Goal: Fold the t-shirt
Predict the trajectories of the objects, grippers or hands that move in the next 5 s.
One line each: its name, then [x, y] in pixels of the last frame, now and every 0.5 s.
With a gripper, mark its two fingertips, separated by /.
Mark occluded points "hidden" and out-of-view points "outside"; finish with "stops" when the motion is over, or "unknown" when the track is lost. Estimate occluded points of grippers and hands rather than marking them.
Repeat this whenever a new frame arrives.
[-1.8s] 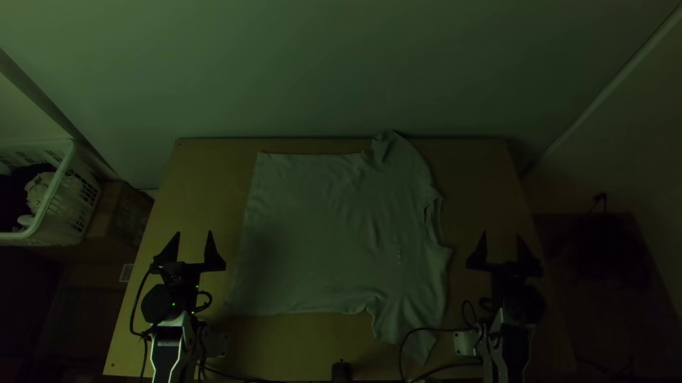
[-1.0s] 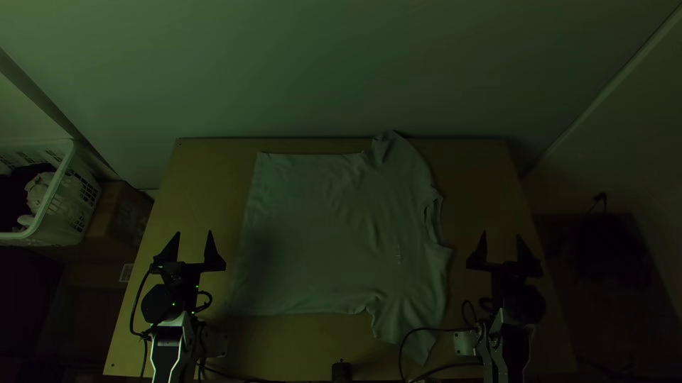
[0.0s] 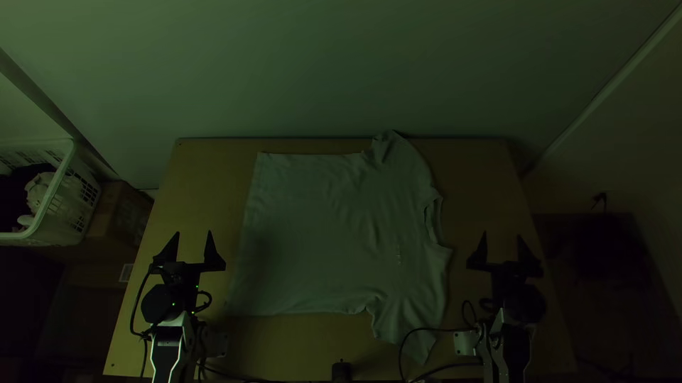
robot's left gripper: [179, 232]/[214, 231] [175, 223]/[212, 223] [159, 172]/[199, 172] [161, 132]/[200, 132] [202, 128]/[233, 124] [226, 141]/[251, 134] [240, 155]/[264, 150] [244, 158]/[268, 153] [244, 158]/[269, 156] [244, 153]/[269, 150] [241, 149]/[267, 146]
robot's right gripper: [483, 230]/[518, 234] [495, 213]/[533, 217] [510, 171]/[553, 174] [486, 140]/[525, 138] [465, 131]/[498, 132] [452, 133]/[481, 139] [438, 142]/[463, 152] [437, 143]/[462, 153] [435, 142]/[460, 151] [427, 147]/[451, 155] [414, 149]/[437, 156]

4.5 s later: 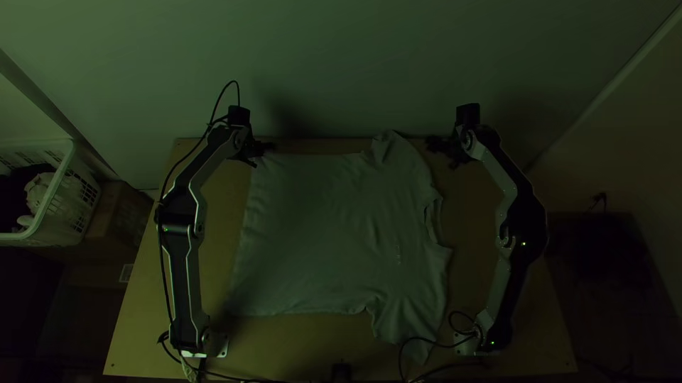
robot's left gripper: [244, 153]/[269, 150] [241, 149]/[267, 146] [242, 149]/[267, 146] [241, 145]/[266, 142] [253, 138]/[253, 138] [253, 138]/[253, 138] [251, 139]/[251, 139] [245, 138]/[245, 138] [246, 151]/[246, 151] [247, 156]/[247, 156] [242, 168]/[242, 168]
robot's right gripper: [427, 147]/[451, 155] [414, 149]/[437, 156] [408, 153]/[431, 158] [413, 137]/[437, 142] [413, 145]/[436, 150] [406, 152]/[429, 156] [404, 147]/[428, 151] [408, 145]/[432, 149] [413, 147]/[438, 151] [419, 158]/[445, 160] [423, 172]/[451, 174]

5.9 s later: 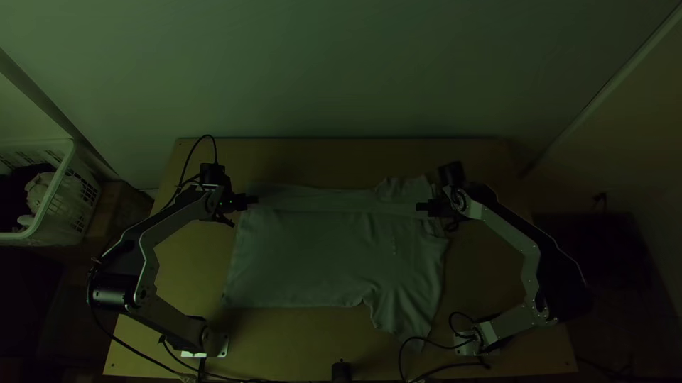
robot's left gripper: [226, 204]/[253, 201] [213, 193]/[241, 189] [207, 216]/[238, 219] [201, 260]/[232, 270] [203, 280]/[231, 295] [206, 285]/[231, 302] [210, 289]/[233, 307] [218, 285]/[239, 304] [220, 276]/[242, 294] [218, 275]/[241, 293] [214, 257]/[239, 272]
robot's right gripper: [424, 209]/[452, 210] [436, 202]/[467, 204] [444, 218]/[477, 220] [440, 260]/[475, 257] [437, 272]/[471, 275] [434, 273]/[468, 275] [432, 275]/[465, 276] [430, 301]/[462, 301] [423, 308]/[454, 306] [417, 307]/[446, 298] [428, 287]/[459, 281]

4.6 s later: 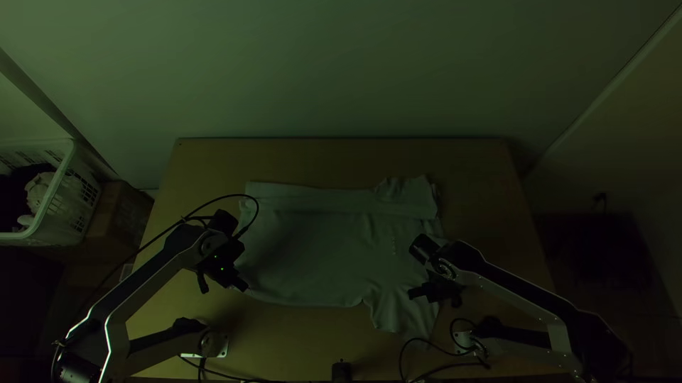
light grey t-shirt: [342, 249] [344, 239] [343, 225] [342, 218] [342, 212] stops
robot's left gripper: [217, 274]/[240, 291] [212, 250]/[238, 265] [209, 223]/[237, 236] [216, 199]/[243, 211] [223, 189]/[244, 198] [231, 183]/[256, 188] [224, 182]/[244, 178] [219, 198]/[234, 191] [231, 208]/[245, 202] [255, 205]/[272, 201] [258, 202]/[279, 202]
robot's right gripper: [418, 302]/[447, 294] [430, 281]/[461, 276] [428, 245]/[460, 243] [425, 220]/[455, 219] [424, 198]/[453, 199] [426, 177]/[454, 180] [443, 154]/[470, 165] [457, 135]/[484, 148] [462, 134]/[490, 146] [458, 136]/[486, 147] [455, 148]/[483, 158]

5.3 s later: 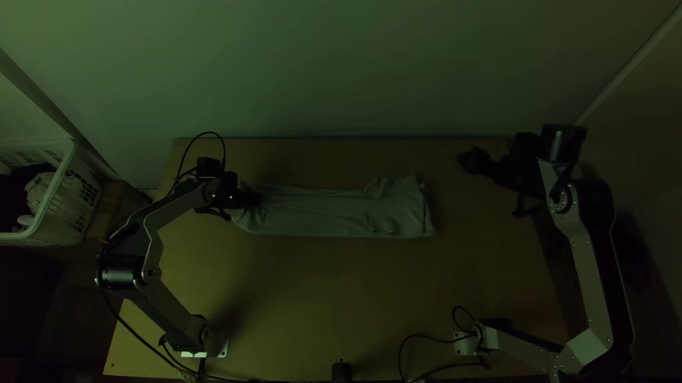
light grey t-shirt: [335, 211] [277, 210] [276, 208] [286, 206] [302, 205] [314, 206] stops
robot's left gripper: [245, 203]/[267, 201] [186, 205]/[211, 200] [176, 195]/[205, 194] [215, 172]/[245, 176] [267, 168]/[296, 177] [311, 177]/[337, 188] [344, 193]/[369, 204] [315, 154]/[343, 161] [234, 114]/[267, 115] [153, 124]/[193, 122] [106, 183]/[153, 181]
robot's right gripper: [454, 154]/[481, 164] [450, 157]/[477, 166] [454, 162]/[481, 171] [465, 166]/[493, 175] [466, 175]/[494, 184] [468, 182]/[495, 191] [465, 191]/[491, 201] [465, 180]/[491, 189] [485, 137]/[519, 143] [511, 124]/[555, 125] [514, 173]/[562, 171]

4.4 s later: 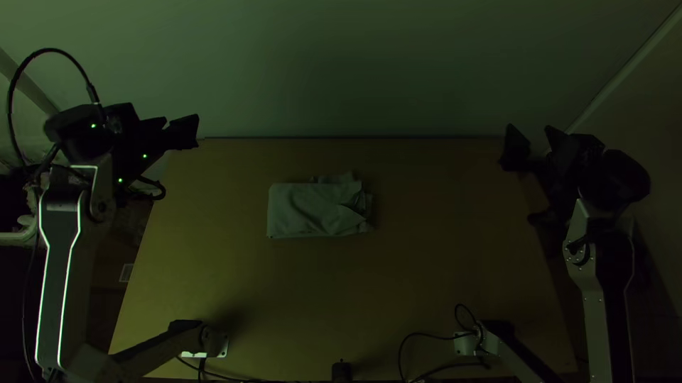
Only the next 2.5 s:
robot's left gripper: [164, 115]/[203, 113] [115, 173]/[161, 171] [113, 212]/[159, 208] [156, 222]/[194, 220] [173, 234]/[208, 231] [173, 234]/[208, 231]
robot's right gripper: [505, 121]/[547, 123] [514, 164]/[563, 161] [511, 202]/[559, 200] [484, 222]/[522, 225] [495, 231]/[530, 239] [495, 231]/[530, 239]

